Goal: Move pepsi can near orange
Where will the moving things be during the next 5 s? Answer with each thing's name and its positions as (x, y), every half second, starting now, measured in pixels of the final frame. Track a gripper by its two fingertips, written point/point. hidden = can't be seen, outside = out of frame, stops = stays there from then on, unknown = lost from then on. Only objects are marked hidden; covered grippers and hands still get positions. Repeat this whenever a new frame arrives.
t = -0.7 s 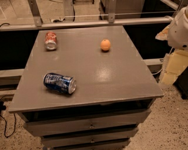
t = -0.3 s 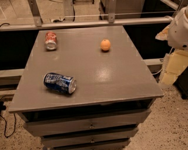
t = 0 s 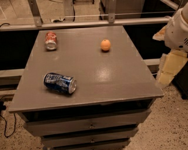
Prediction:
blue pepsi can: (60, 83) (60, 83) (60, 83) (60, 83) (60, 83) (59, 84) (60, 83) (71, 72) (87, 66) (102, 62) (110, 59)
robot gripper: (160, 86)/(153, 37) (130, 86)/(127, 44) (101, 87)/(102, 51) (80, 90)/(87, 56) (65, 94)/(75, 63) (59, 93)/(66, 74) (58, 91)/(64, 76) (70, 80)/(76, 65) (86, 74)/(93, 58) (102, 70)/(107, 54) (109, 65)/(115, 51)

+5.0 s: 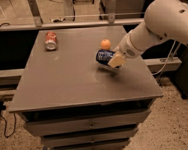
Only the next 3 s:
blue pepsi can: (110, 59) (115, 55) (120, 51) (120, 52) (121, 53) stops
robot gripper: (109, 65)/(115, 51) (114, 61)/(119, 47) (119, 57)/(124, 44) (119, 58)/(125, 44) (118, 61)/(127, 40) (118, 63)/(132, 36) (124, 63)/(138, 33)

